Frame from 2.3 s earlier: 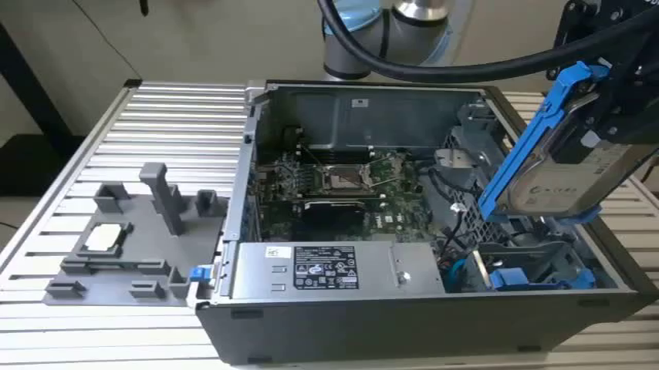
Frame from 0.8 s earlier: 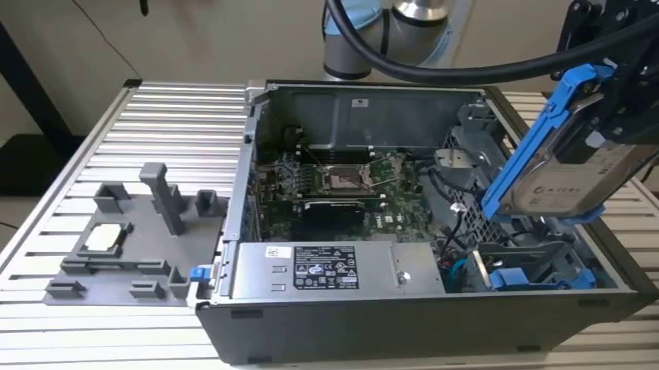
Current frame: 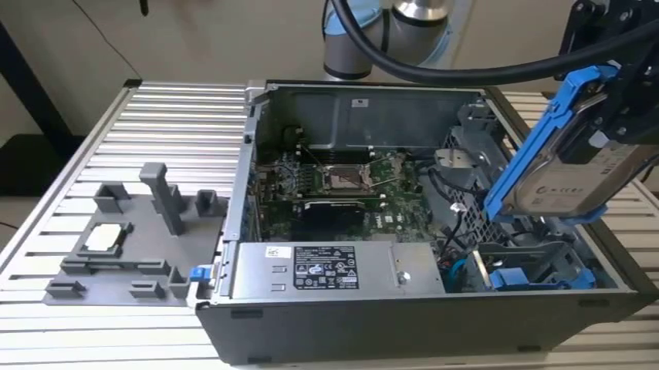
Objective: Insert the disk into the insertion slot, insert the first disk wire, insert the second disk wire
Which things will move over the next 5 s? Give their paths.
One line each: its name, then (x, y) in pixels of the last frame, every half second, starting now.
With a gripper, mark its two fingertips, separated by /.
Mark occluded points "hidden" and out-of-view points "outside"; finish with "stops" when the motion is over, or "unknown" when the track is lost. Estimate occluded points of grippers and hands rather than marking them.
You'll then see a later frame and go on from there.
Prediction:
hard disk in blue caddy: (590, 150) (595, 152) (602, 155) (610, 158) (613, 161) (616, 165) (620, 168) (623, 171) (627, 175) (630, 179) (634, 183)
gripper: (556, 142)/(571, 160) (560, 142)/(575, 160) (567, 145)/(583, 164) (576, 149)/(592, 167) (581, 151)/(598, 170) (581, 152)/(598, 171) (584, 154)/(601, 174) (589, 160)/(607, 180) (593, 164)/(612, 184) (597, 167)/(616, 188) (601, 170)/(621, 192)

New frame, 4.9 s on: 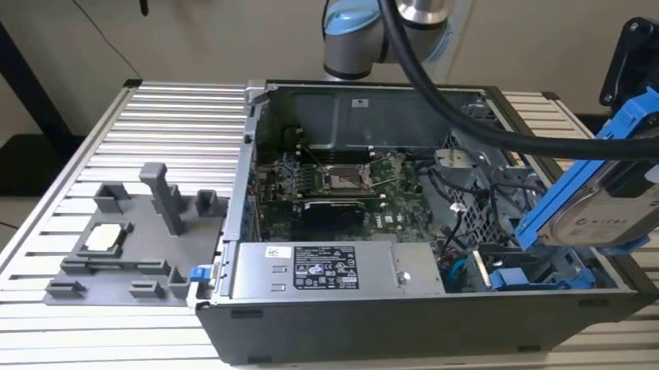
hard disk in blue caddy: (633, 182) (636, 186) (638, 188) (638, 189) (638, 190) (638, 190) (638, 192) stops
gripper: (600, 170)/(620, 191) (604, 173)/(624, 195) (607, 176)/(627, 198) (607, 176)/(628, 198) (606, 177)/(627, 199) (605, 178)/(626, 200) (605, 179)/(625, 201) stops

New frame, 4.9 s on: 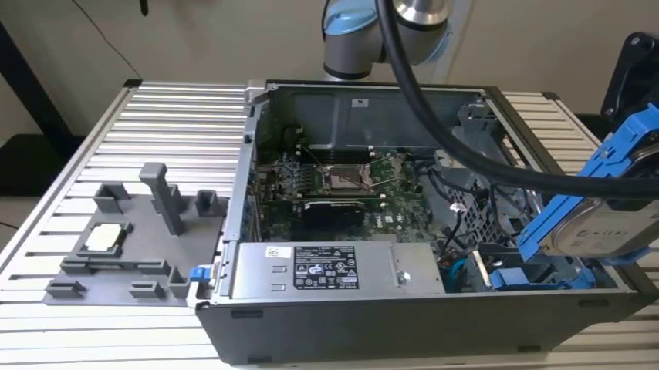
hard disk in blue caddy: (636, 195) (636, 197) (635, 198) (634, 199) (633, 201) (632, 202) (630, 204) (629, 206) (621, 209) (603, 215) (591, 216)
gripper: (601, 182)/(621, 204) (601, 183)/(620, 205) (600, 184)/(619, 206) (599, 185)/(618, 207) (598, 186)/(618, 208) (597, 187)/(617, 209) (597, 187)/(617, 209) (597, 187)/(617, 209) (591, 193)/(609, 215) (570, 199)/(587, 221) (562, 201)/(578, 222)

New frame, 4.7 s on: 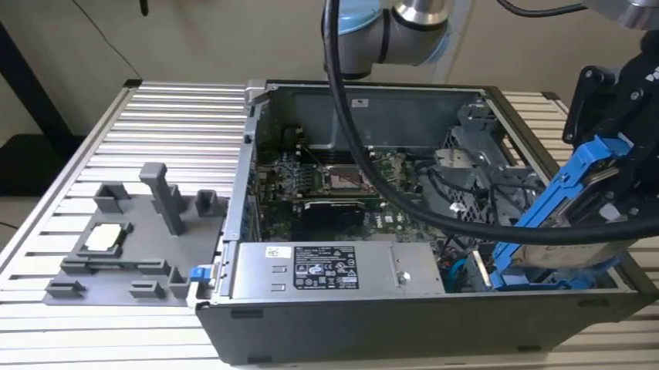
hard disk in blue caddy: (596, 217) (588, 215) (582, 214) (580, 212) (577, 211) (575, 210) (572, 212) (569, 215) (566, 219) (562, 223) (559, 227)
gripper: (566, 200)/(583, 222) (558, 200)/(573, 221) (552, 199)/(567, 220) (550, 199)/(565, 218) (547, 194)/(561, 214) (545, 198)/(559, 217) (544, 199)/(557, 218) (541, 202)/(555, 221) (538, 205)/(551, 223) (535, 209)/(548, 228) (532, 215)/(545, 233)

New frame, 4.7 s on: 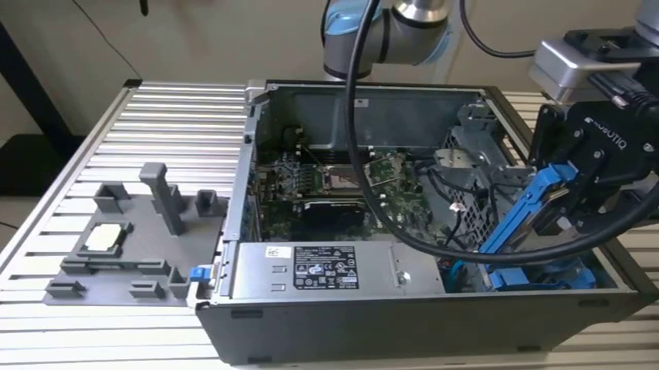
hard disk in blue caddy: (560, 225) (558, 229) (556, 233) (554, 237) (552, 241) (551, 242) (550, 243) (548, 243) (539, 252) (518, 275) (514, 280)

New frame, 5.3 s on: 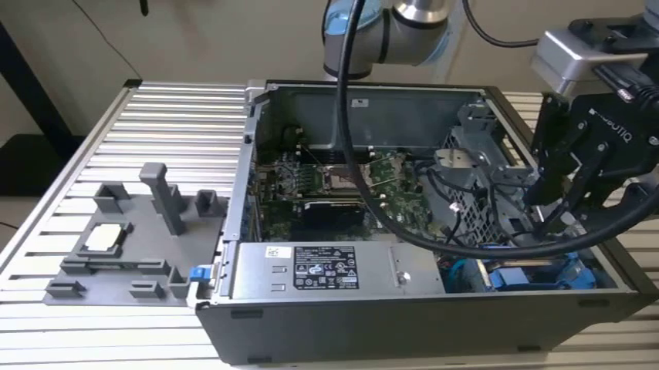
gripper: (534, 201)/(551, 226) (542, 199)/(559, 223) (552, 195)/(570, 219) (547, 187)/(564, 211) (548, 182)/(566, 205) (548, 180)/(566, 201) (545, 180)/(563, 201) (541, 180)/(559, 201) (541, 180)/(559, 201) (541, 180)/(559, 201) (544, 185)/(557, 199)

